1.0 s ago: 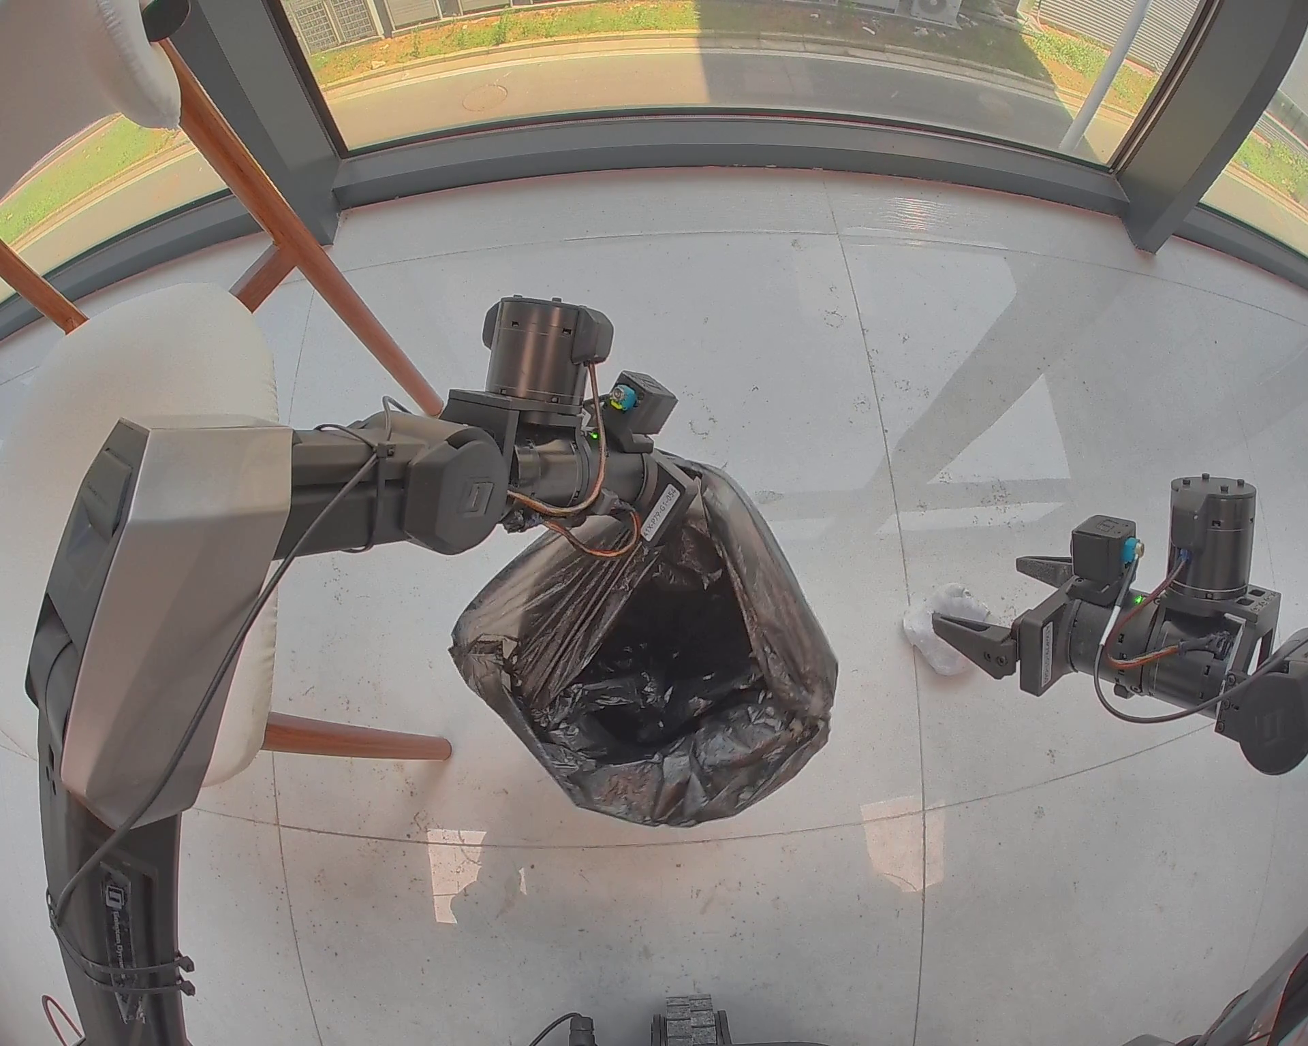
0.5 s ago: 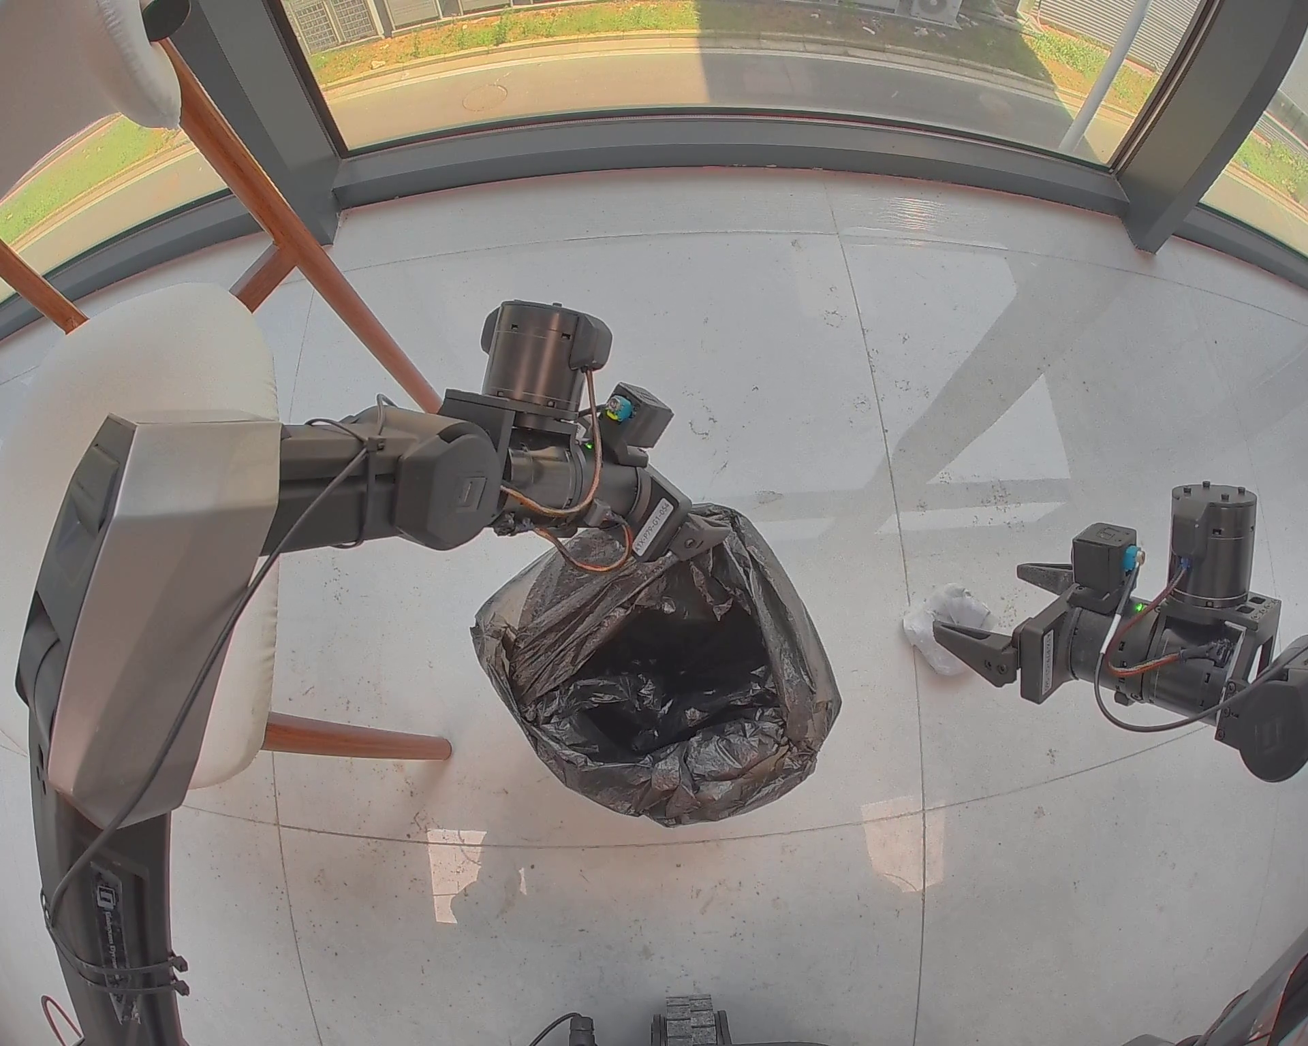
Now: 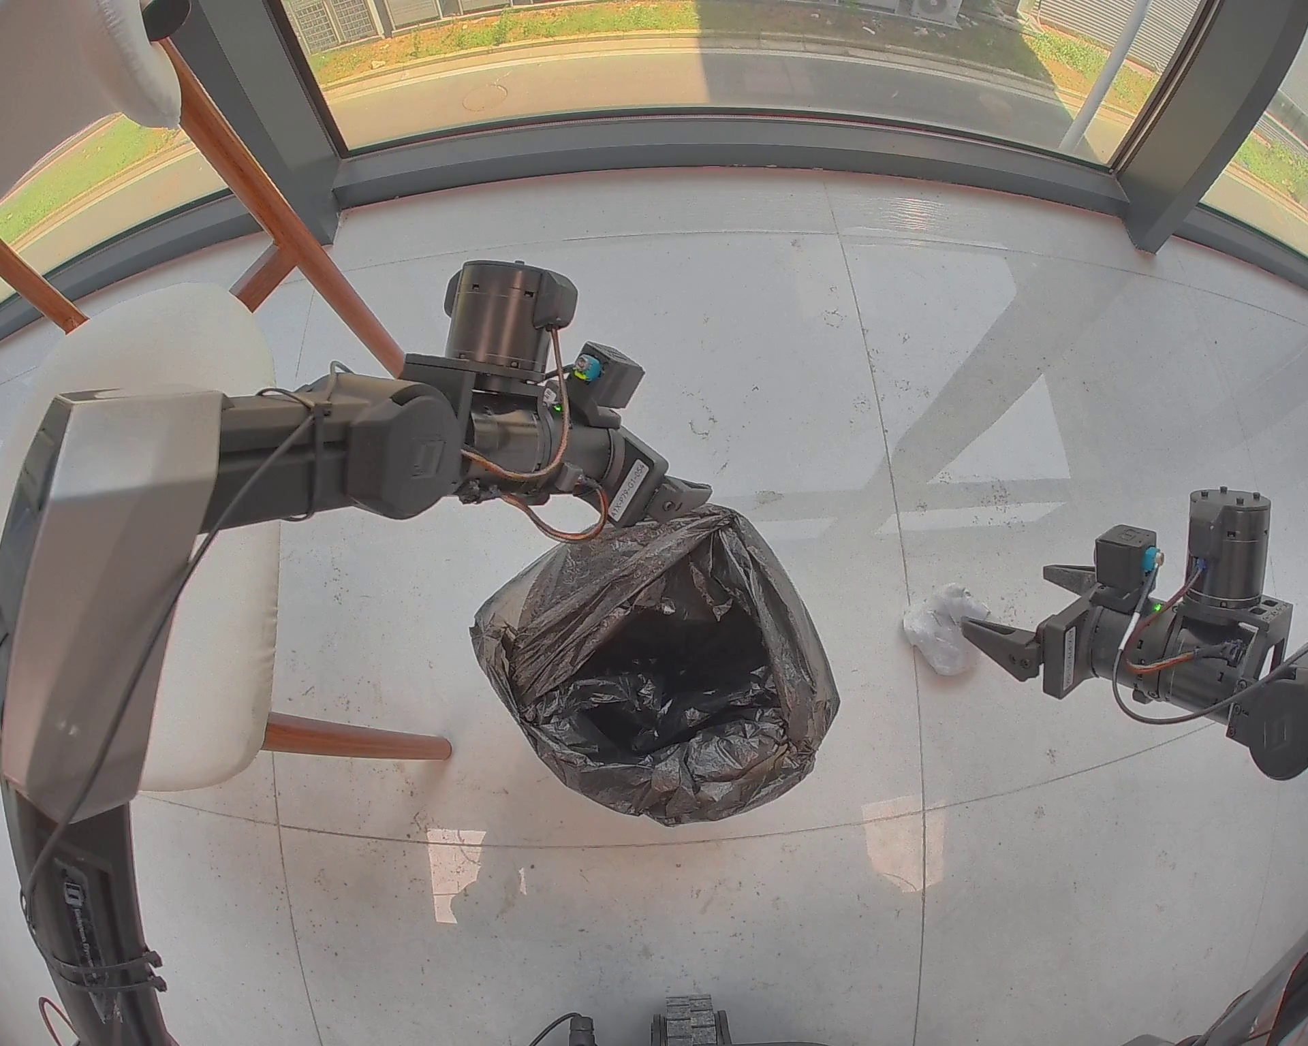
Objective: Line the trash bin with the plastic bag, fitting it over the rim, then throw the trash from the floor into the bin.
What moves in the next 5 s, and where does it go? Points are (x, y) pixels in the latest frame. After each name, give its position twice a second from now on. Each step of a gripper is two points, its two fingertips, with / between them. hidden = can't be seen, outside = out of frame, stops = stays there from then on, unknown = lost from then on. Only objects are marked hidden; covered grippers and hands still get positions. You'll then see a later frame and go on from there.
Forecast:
crumpled white trash: (946, 629) (946, 629) (946, 629) (946, 629) (946, 629) (941, 611) (899, 603) (848, 599) (734, 632) (684, 656) (675, 674)
robot's left gripper: (612, 423)/(700, 490) (570, 534)/(678, 610) (473, 563)/(596, 652) (444, 466)/(575, 546) (435, 490)/(563, 573) (430, 510)/(557, 596) (432, 494)/(560, 580) (405, 459)/(529, 543) (403, 448)/(525, 529) (355, 434)/(471, 498) (200, 427)/(311, 443)
robot's right gripper: (967, 627)/(1045, 580) (1020, 634)/(1094, 611) (1009, 616)/(1076, 603) (977, 622)/(1039, 608) (941, 627)/(999, 611) (950, 612)/(955, 610) (972, 552)/(978, 550) (859, 584)/(866, 580) (744, 594)/(761, 581) (746, 550)/(840, 511) (1018, 503)/(1100, 498)

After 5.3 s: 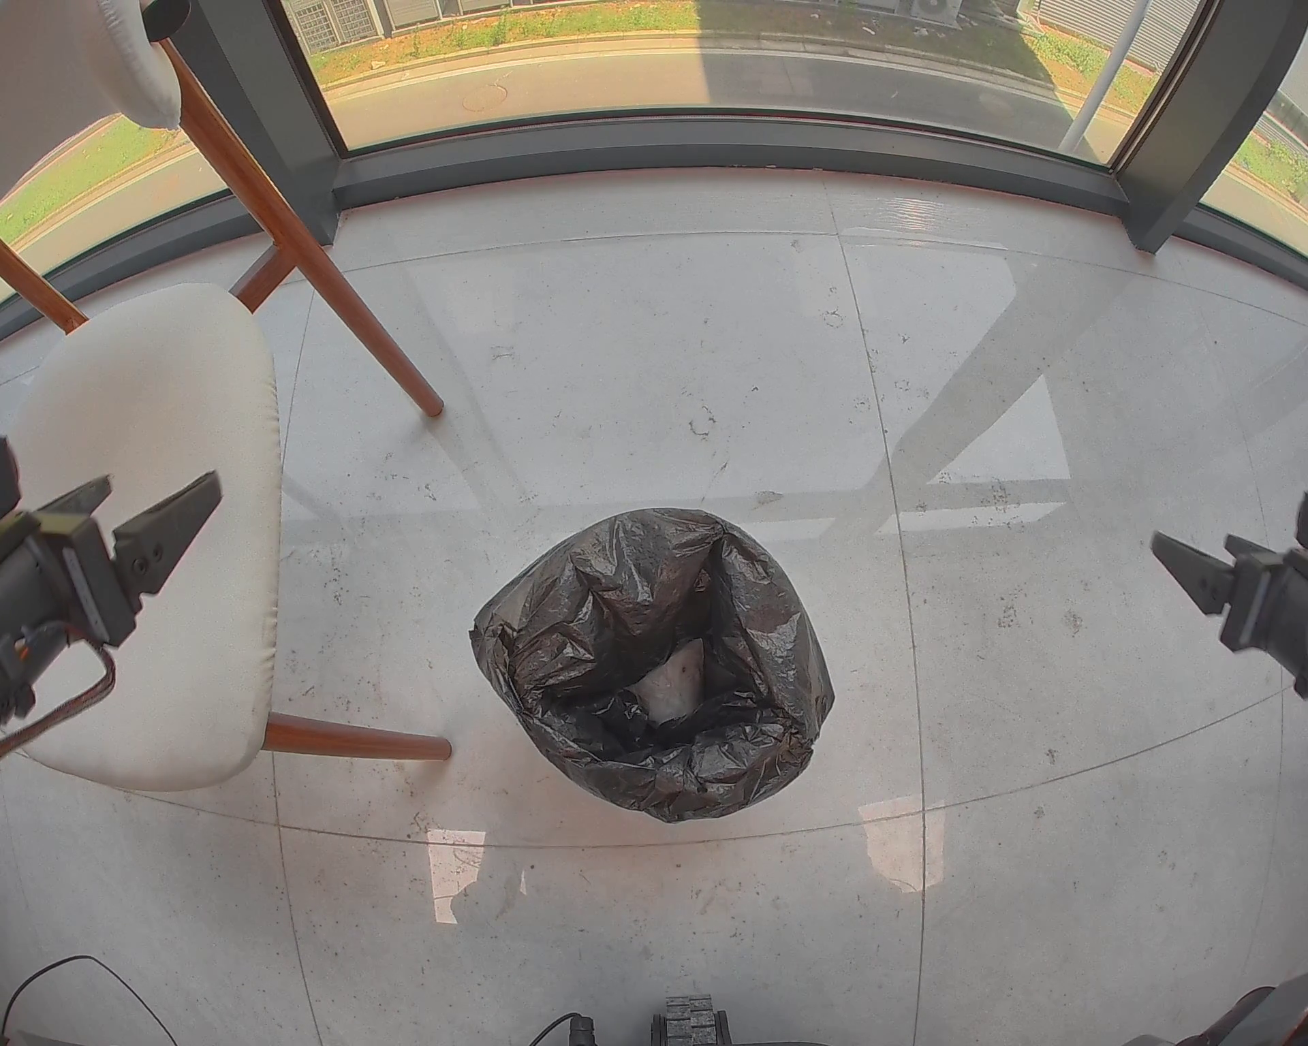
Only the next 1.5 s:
robot's left gripper: (102, 493)/(206, 489) (11, 706)/(90, 697) (52, 866)/(135, 898) (68, 884)/(164, 937)
robot's right gripper: (1159, 548)/(1228, 549) (1248, 712)/outside (1219, 868)/(1292, 827) (1222, 881)/(1292, 830)

